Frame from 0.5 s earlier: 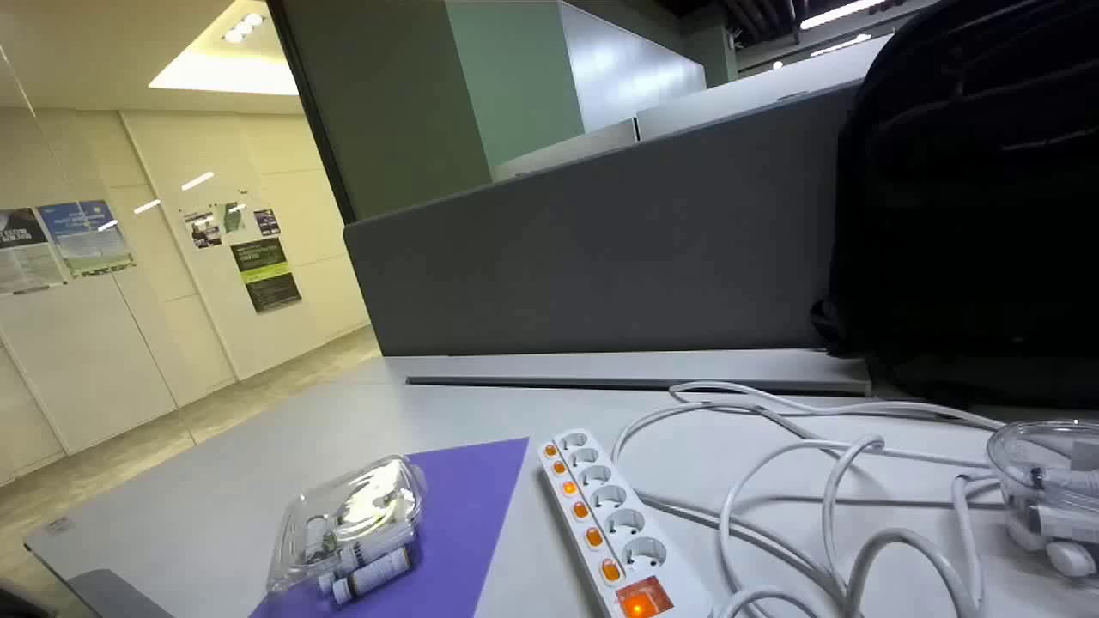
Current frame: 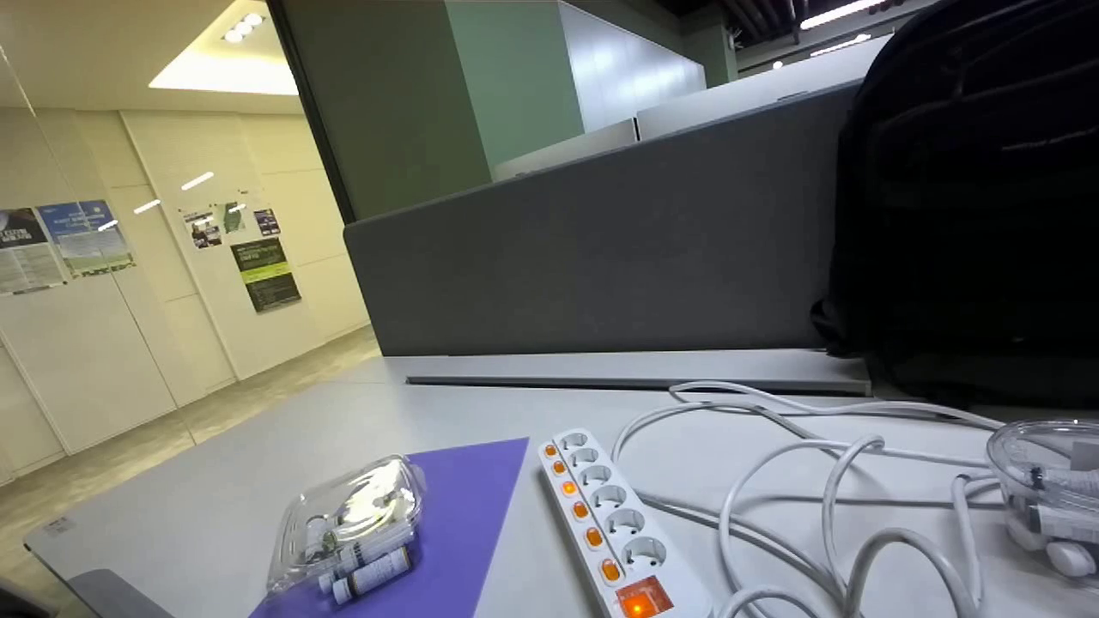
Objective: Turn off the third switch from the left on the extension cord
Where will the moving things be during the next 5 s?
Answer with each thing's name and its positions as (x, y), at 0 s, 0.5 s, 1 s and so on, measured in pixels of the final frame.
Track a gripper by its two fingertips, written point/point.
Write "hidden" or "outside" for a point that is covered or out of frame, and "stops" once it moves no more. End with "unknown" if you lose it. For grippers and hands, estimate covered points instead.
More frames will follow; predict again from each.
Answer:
black two-finger gripper: outside outside (560, 204)/(616, 177) (565, 282)/(593, 274) (550, 353)/(565, 351) (548, 397)/(556, 397) (553, 424)/(562, 422) (556, 467)/(565, 466) (563, 489)/(571, 487) stops

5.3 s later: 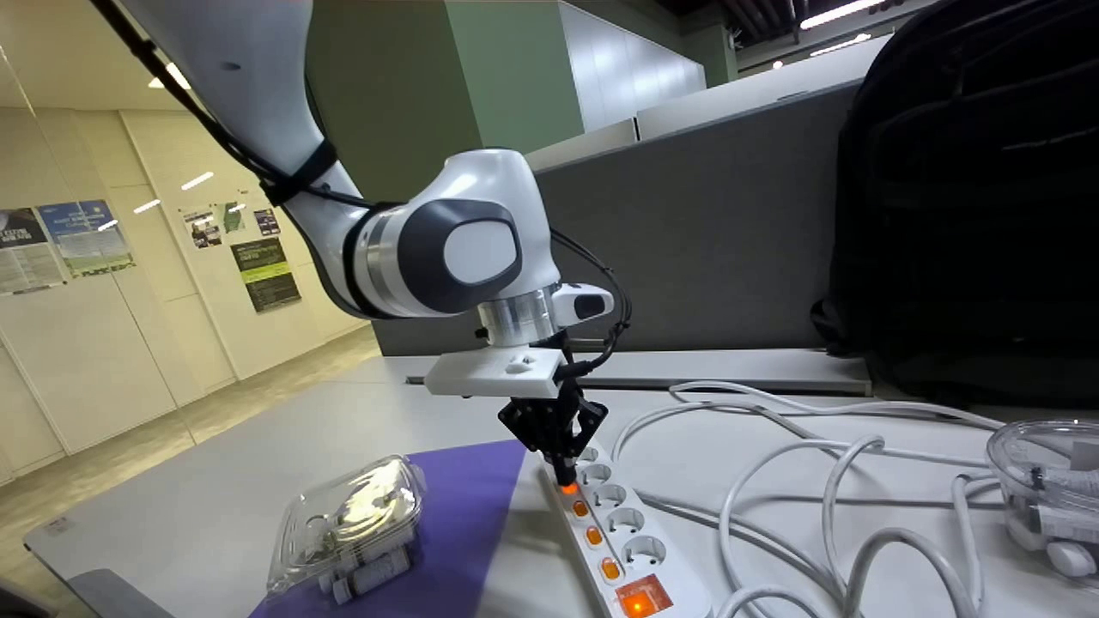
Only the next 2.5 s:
white power strip with orange switches: (615, 527) (615, 527) (611, 534) (614, 541) (616, 549) (618, 556)
black two-finger gripper: (561, 484)/(570, 482) (561, 485)/(570, 483) (558, 494)/(567, 493) (552, 507)/(560, 504) (545, 519)/(554, 516) (539, 530)/(548, 527)

